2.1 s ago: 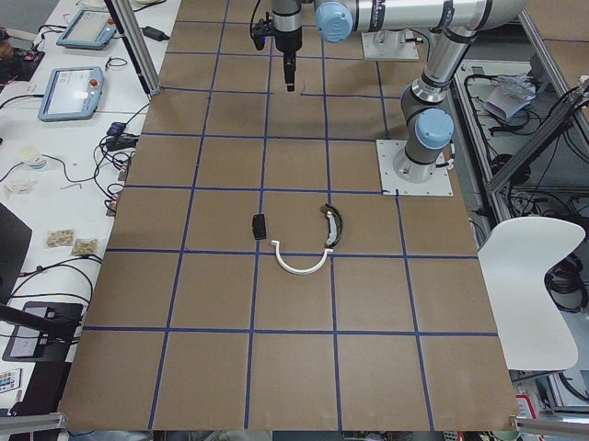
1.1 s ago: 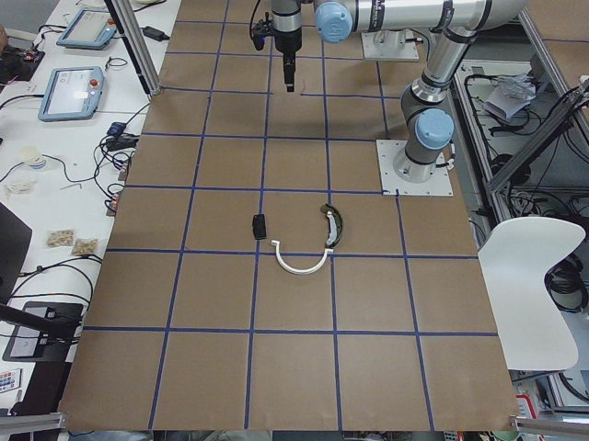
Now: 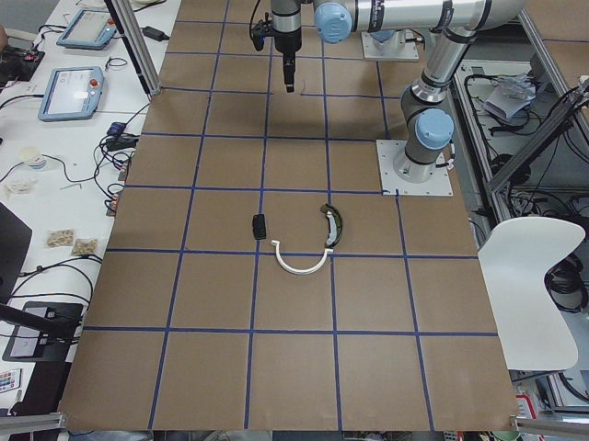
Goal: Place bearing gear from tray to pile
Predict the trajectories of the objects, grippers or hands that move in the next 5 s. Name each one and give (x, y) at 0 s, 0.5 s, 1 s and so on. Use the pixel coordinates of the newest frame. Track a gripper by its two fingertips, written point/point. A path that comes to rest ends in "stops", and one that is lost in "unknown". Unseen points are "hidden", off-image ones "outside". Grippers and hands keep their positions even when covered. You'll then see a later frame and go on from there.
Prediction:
small black bearing gear: hidden hidden hidden hidden hidden (273, 73) (274, 82) (274, 91) stops
robot's left gripper: (291, 93)/(291, 76) (290, 93)/(291, 76) (290, 93)/(291, 76) (290, 94)/(291, 77) (291, 94)/(292, 77) (291, 94)/(292, 76) (291, 94)/(292, 77) (290, 95)/(290, 78) (270, 98)/(271, 81) (255, 97)/(257, 81) (260, 95)/(263, 80)
robot's right gripper: outside outside outside (270, 43)/(270, 41) (275, 69)/(274, 67) (275, 75)/(275, 73) (272, 71)/(272, 66) (264, 38)/(263, 28) outside outside outside

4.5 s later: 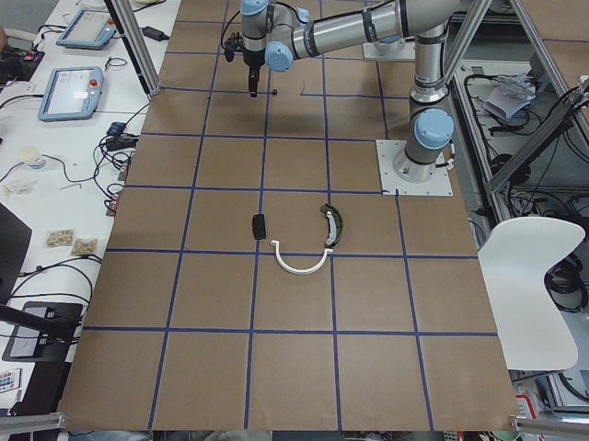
small black bearing gear: (274, 92) (274, 92) (274, 92) (274, 92) (274, 92) (272, 93) (267, 94) (257, 107) (259, 146) (272, 192) (283, 232)
robot's left gripper: (255, 97)/(257, 81) (260, 95)/(264, 80) (267, 96)/(270, 81) (270, 99)/(274, 84) (272, 99)/(276, 85) (273, 96)/(275, 91) (271, 93)/(272, 89) (257, 109)/(258, 104) (252, 150)/(253, 145) (275, 205)/(275, 199) (288, 228)/(287, 222)

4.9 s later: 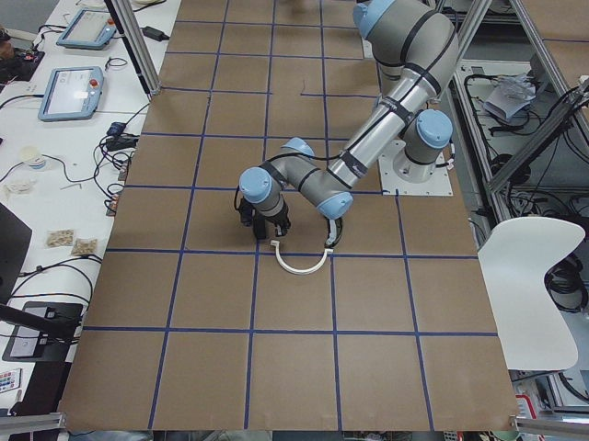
robot's left gripper: (287, 227)/(287, 221) (289, 233)/(289, 227) (290, 239)/(289, 223) (282, 235)/(282, 211) (264, 208)/(265, 185) (259, 194)/(260, 170) (260, 167)/(263, 143) (262, 139)/(267, 116) (264, 126)/(270, 104) (266, 122)/(271, 100) (272, 116)/(277, 95)
robot's right gripper: outside outside outside outside outside outside outside (281, 18)/(282, 15) (276, 47)/(277, 43) (276, 51)/(277, 48) (275, 53)/(277, 45)

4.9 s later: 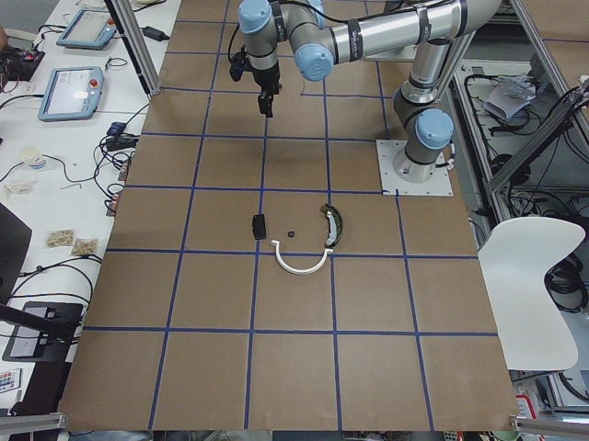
small black bearing gear: hidden hidden hidden hidden (281, 82) (281, 82) (281, 82) (280, 82) (278, 81) (276, 81) (267, 101)
robot's left gripper: (270, 118)/(276, 96) (276, 113)/(281, 92) (275, 111)/(281, 90) (271, 100)/(279, 82) (276, 93)/(282, 76) (280, 87)/(285, 72) (279, 87)/(283, 73) (280, 87)/(284, 74) (281, 86)/(283, 80) (279, 83)/(280, 79) (266, 93)/(266, 89)
robot's right gripper: (276, 52)/(277, 46) (274, 52)/(277, 41) (267, 27)/(270, 14) outside outside outside stops

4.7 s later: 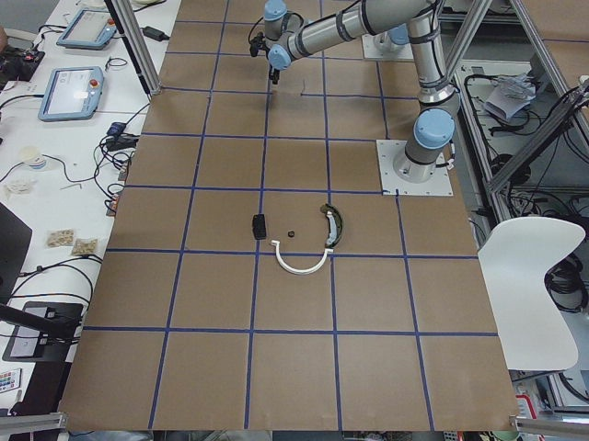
small black bearing gear: (275, 81) (264, 109) (253, 138) (256, 170) (272, 205) (281, 220) (285, 224) (289, 227) stops
robot's left gripper: (276, 84)/(277, 80) (261, 100)/(262, 95) (250, 136)/(252, 131) (258, 174)/(259, 169) (277, 208)/(278, 202) (287, 223)/(287, 217) (289, 226)/(289, 220) (290, 229)/(290, 222) (290, 234)/(290, 216) (282, 231)/(284, 208) (261, 173)/(265, 150)

